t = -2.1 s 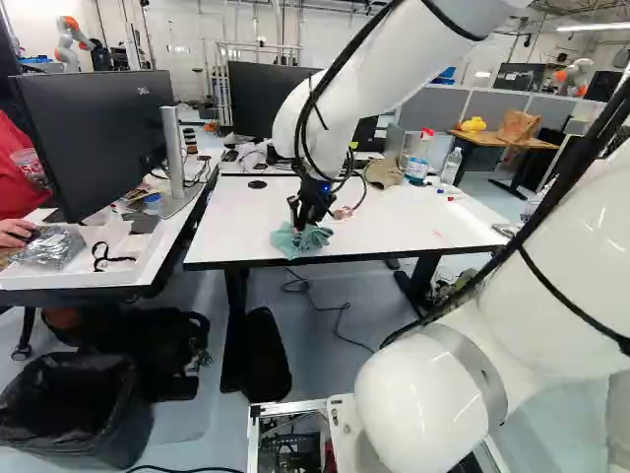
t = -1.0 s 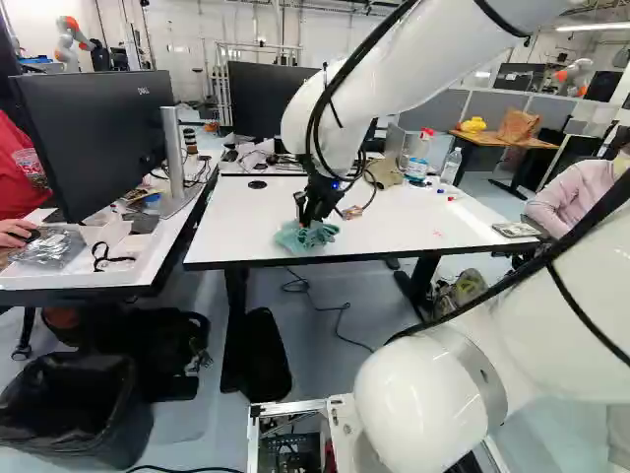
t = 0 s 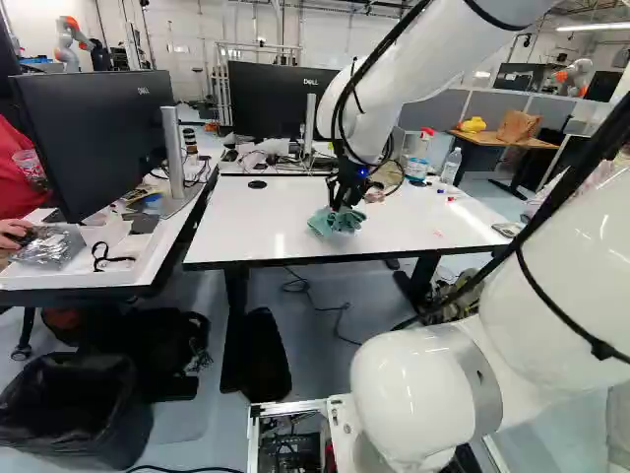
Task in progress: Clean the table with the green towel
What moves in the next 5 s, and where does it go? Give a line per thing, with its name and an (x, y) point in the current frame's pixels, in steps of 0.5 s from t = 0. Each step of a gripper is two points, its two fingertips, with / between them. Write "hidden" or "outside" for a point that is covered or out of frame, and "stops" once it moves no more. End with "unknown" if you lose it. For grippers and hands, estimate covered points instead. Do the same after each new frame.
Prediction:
green towel: (336, 221) (334, 225) (332, 232) (333, 232) (337, 234) (345, 231) (354, 224) (348, 221) (338, 219) (329, 219) (327, 226)
robot's right gripper: (334, 219)/(339, 218) (333, 223)/(338, 223) (332, 232)/(336, 232) (332, 233)/(337, 233) (334, 236)/(338, 236) (347, 233)/(352, 233) (356, 226)/(361, 226) (352, 217)/(356, 218) (338, 215)/(342, 215) (328, 220)/(332, 220) (325, 229)/(330, 229)

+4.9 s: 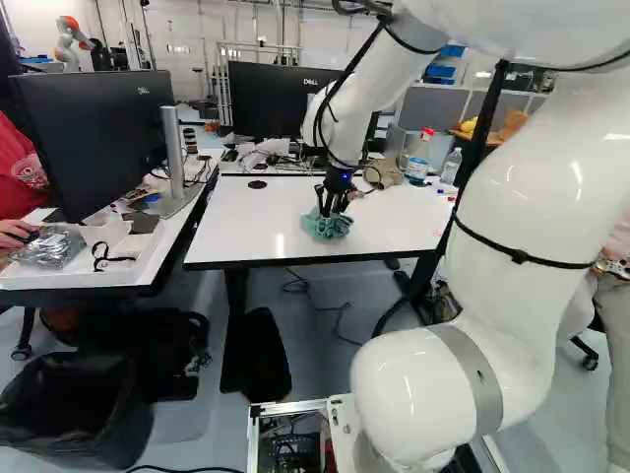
green towel: (326, 225) (330, 234) (330, 234) (321, 229) (304, 229) (293, 233) (294, 232) (305, 224) (323, 216) (341, 214) (360, 211)
robot's right gripper: (326, 227)/(330, 227) (329, 237)/(334, 236) (332, 237)/(337, 237) (321, 226)/(325, 225) (303, 226)/(308, 225) (292, 231)/(297, 230) (292, 231)/(297, 230) (303, 222)/(308, 221) (321, 209)/(326, 209) (339, 208)/(344, 208) (356, 208)/(361, 208)

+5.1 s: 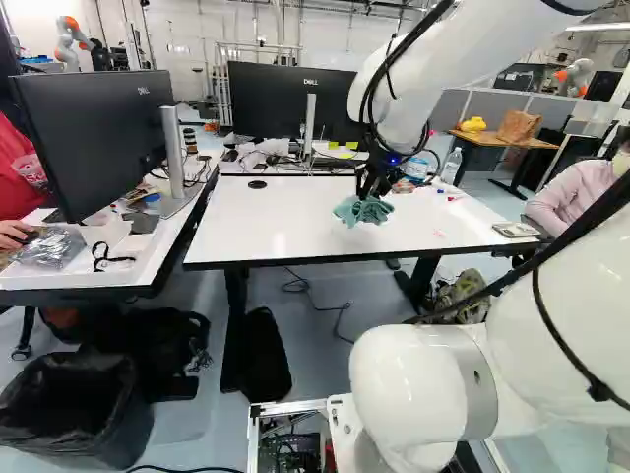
green towel: (363, 211) (379, 210) (397, 211) (413, 211) (428, 210) (438, 208) (440, 206) (439, 208) (436, 218) (433, 225) (431, 230)
robot's right gripper: (359, 208)/(365, 208) (376, 208)/(382, 208) (393, 208)/(398, 208) (409, 208)/(414, 209) (425, 207)/(430, 209) (436, 204)/(441, 205) (437, 202)/(442, 204) (436, 204)/(441, 206) (432, 215)/(437, 216) (429, 224)/(433, 226) (425, 234)/(430, 235)

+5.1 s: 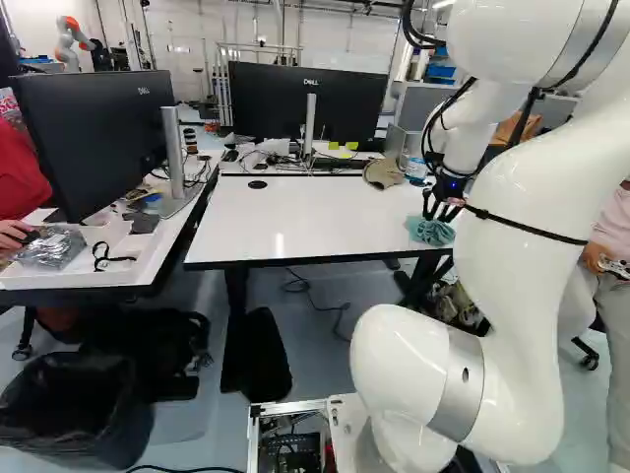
green towel: (430, 231) (438, 231) (445, 231) (453, 231) (442, 227) (431, 223) (432, 229) (446, 230) (453, 227) (443, 223) (438, 222)
robot's right gripper: (425, 234)/(430, 235) (427, 236)/(432, 237) (441, 240)/(445, 241) (449, 235)/(454, 237) (439, 227)/(444, 228) (426, 225)/(430, 227) (427, 233)/(432, 234) (441, 234)/(446, 236) (450, 231)/(455, 232) (439, 224)/(443, 225) (427, 225)/(431, 226)

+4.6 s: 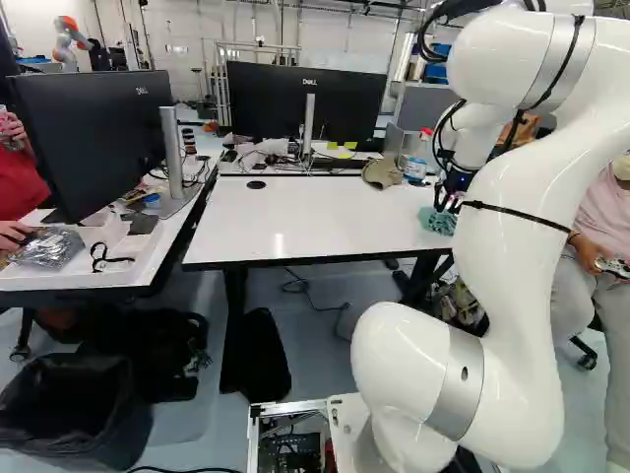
green towel: (440, 222) (437, 222) (434, 222) (431, 222) (417, 218) (402, 215) (390, 214) (390, 214) (391, 208) (381, 194) (366, 189)
robot's right gripper: (436, 223)/(440, 225) (426, 226)/(430, 227) (425, 229)/(430, 230) (426, 220)/(431, 221) (413, 209)/(417, 210) (399, 210)/(404, 210) (387, 211)/(391, 212) (387, 211)/(391, 212) (388, 207)/(392, 207) (379, 192)/(384, 193) (364, 187)/(369, 187)

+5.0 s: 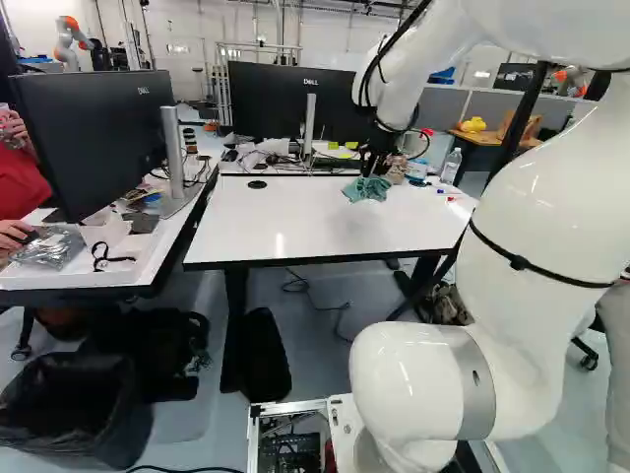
green towel: (366, 189) (351, 190) (336, 191) (321, 192) (306, 195) (295, 200) (293, 220) (293, 235) stops
robot's right gripper: (364, 187)/(369, 187) (349, 186)/(354, 187) (335, 188)/(339, 188) (320, 191)/(324, 191) (304, 194)/(309, 193) (290, 195)/(295, 195) (280, 196)/(301, 193) (269, 194)/(312, 187) (284, 193)/(327, 188) (301, 191)/(344, 188) (318, 189)/(361, 189)

